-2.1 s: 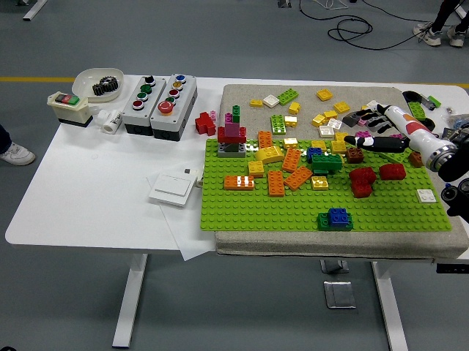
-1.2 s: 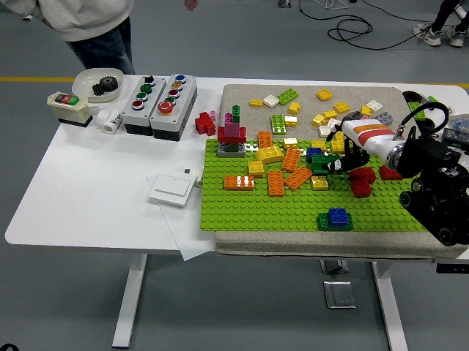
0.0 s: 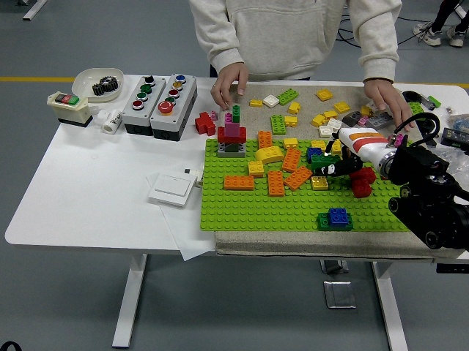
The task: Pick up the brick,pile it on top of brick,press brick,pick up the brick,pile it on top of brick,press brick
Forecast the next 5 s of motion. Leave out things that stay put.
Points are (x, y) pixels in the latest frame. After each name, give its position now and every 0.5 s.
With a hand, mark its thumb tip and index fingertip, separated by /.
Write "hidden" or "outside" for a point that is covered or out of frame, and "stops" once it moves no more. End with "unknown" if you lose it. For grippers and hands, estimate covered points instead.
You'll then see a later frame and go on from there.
dark green long brick: (327, 163) (327, 163) (327, 163) (327, 163) (328, 163) (327, 163) (325, 163) (326, 167) (323, 164) (316, 167) (318, 189)
gray long brick: (379, 121) (377, 121) (376, 121) (375, 120) (372, 117) (377, 113) (384, 108) (402, 125) stops
white and black robot hand: (313, 172)/(326, 151) (315, 171)/(329, 153) (316, 171)/(330, 154) (318, 170)/(329, 154) (320, 170)/(329, 154) (320, 171)/(327, 154) (320, 171)/(327, 154) (318, 173)/(328, 157) (315, 170)/(327, 155) (309, 175)/(318, 156) (312, 200)/(315, 178)
human hand on the left: (241, 94)/(229, 103) (244, 92)/(228, 108) (247, 93)/(230, 109) (247, 96)/(230, 109) (248, 97)/(231, 109) (248, 98)/(231, 109) (247, 99)/(230, 109) (246, 100)/(230, 109) stops
human hand on the right: (382, 109)/(399, 127) (375, 109)/(393, 133) (367, 110)/(390, 133) (355, 112)/(385, 128) (352, 114)/(377, 124) (363, 102)/(382, 121) (372, 97)/(381, 117) (392, 88)/(405, 113) (361, 102)/(376, 110) stops

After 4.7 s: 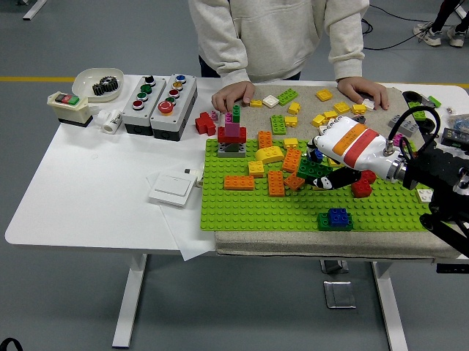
dark green long brick: (314, 170) (320, 202) (333, 208) (335, 211) (336, 211) stops
white and black robot hand: (307, 180)/(313, 159) (315, 213)/(317, 191) (331, 221)/(329, 197) (332, 223)/(332, 200) (333, 224)/(333, 202) (335, 224)/(336, 202) (337, 224)/(338, 202) stops

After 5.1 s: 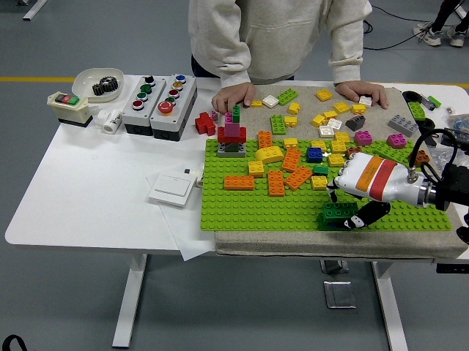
small yellow brick: (256, 103) (256, 103) (256, 103) (256, 103) (255, 103) (252, 103) (249, 103) stops
white and black robot hand: (339, 224)/(335, 201) (333, 222)/(324, 186) (327, 181)/(323, 131) (336, 165)/(339, 117) (338, 185)/(342, 150) (331, 213)/(334, 183) (323, 235)/(326, 205) (320, 249)/(324, 218) (323, 251)/(327, 219) (326, 251)/(330, 219) (327, 253)/(332, 220)

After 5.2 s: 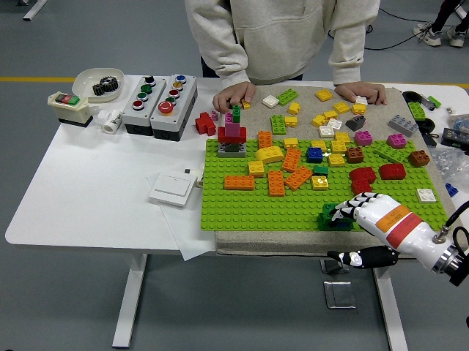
white and black robot hand: (327, 254)/(332, 220) (328, 254)/(333, 221) (328, 254)/(334, 222) (328, 255)/(334, 223) (328, 244)/(334, 215) (333, 208)/(340, 182) (350, 163)/(358, 142) (374, 119)/(382, 106) (397, 102)/(403, 94) (398, 104)/(403, 94) (401, 107)/(403, 94)
human hand on the left: (248, 102)/(235, 107) (248, 102)/(235, 107) (248, 102)/(236, 107) (251, 100)/(236, 107) (220, 39)/(219, 52) (178, 27)/(186, 36) outside outside outside outside outside
human hand on the right: (355, 100)/(370, 102) (355, 100)/(370, 102) (356, 101)/(371, 103) (355, 102)/(370, 103) (347, 86)/(365, 89) outside outside outside outside outside outside

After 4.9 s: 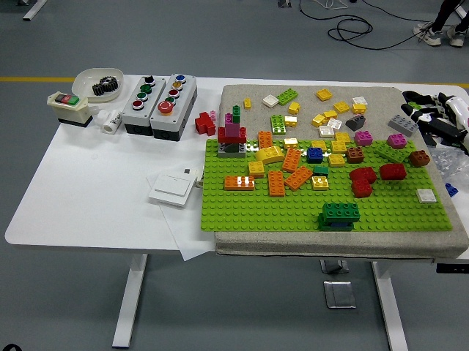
red rounded brick: (392, 172) (392, 172) (392, 172) (392, 172) (392, 172) (392, 172) (396, 174) (402, 181) (402, 188) stops
white and black robot hand: (402, 107)/(403, 94) (399, 106)/(404, 94) (394, 127)/(407, 108) (383, 159)/(390, 135) (388, 154)/(397, 134) (391, 153)/(402, 136) (404, 151)/(415, 131) (415, 154)/(427, 133) (421, 161)/(433, 142) (422, 164)/(434, 145) (416, 162)/(429, 143)
human hand on the left: outside outside outside (45, 16)/(52, 31) (158, 0)/(163, 3) (297, 68)/(304, 78) (379, 144)/(388, 159) (379, 147)/(387, 167) (345, 108)/(348, 121) (307, 90)/(307, 101) (311, 99)/(310, 112)
human hand on the right: outside outside outside outside (175, 7)/(180, 13) (307, 32)/(316, 42) (346, 79)/(361, 93) (345, 89)/(365, 106) (359, 91)/(379, 104) (386, 117)/(407, 137) (387, 136)/(406, 160)

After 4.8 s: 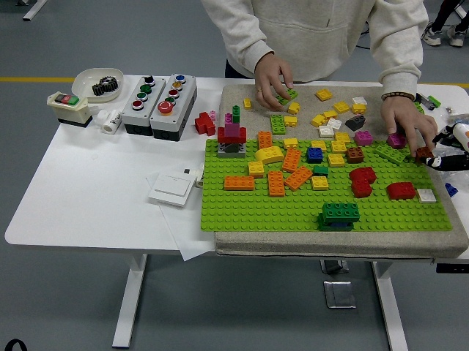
brown square brick: (424, 155) (405, 165) (395, 171) (398, 174) (396, 184) stops
red rounded brick: (402, 191) (402, 191) (399, 192) (382, 187) (336, 131) (331, 103) (382, 161) stops
lime green flat brick: (287, 96) (287, 96) (287, 96) hidden (287, 96) (287, 96) (287, 96) (287, 96) (287, 96) hidden (274, 79)
white and black robot hand: (421, 160)/(434, 141) (410, 166)/(421, 146) (402, 169)/(413, 148) (402, 168)/(413, 148) (402, 171)/(413, 151) (394, 184)/(403, 164) (391, 189)/(399, 169) (392, 191)/(399, 170) (391, 192)/(397, 172) (389, 194)/(396, 175) (388, 193)/(397, 176)
human hand on the left: (291, 86)/(289, 99) (342, 117)/(341, 131) (379, 149)/(380, 162) (380, 170)/(387, 180) (338, 105)/(342, 121) (331, 88)/(335, 96) (381, 145)/(383, 154) (305, 86)/(303, 94) (292, 90)/(284, 97) (290, 89)/(287, 97) (283, 76)/(278, 90)
human hand on the right: (392, 132)/(414, 156) (379, 142)/(395, 165) (371, 149)/(385, 170) (370, 151)/(390, 175) (353, 136)/(376, 161) (333, 81)/(355, 88) (350, 79)/(369, 85) (341, 99)/(371, 103) (349, 96)/(372, 108) (333, 94)/(355, 101) (333, 95)/(353, 105)

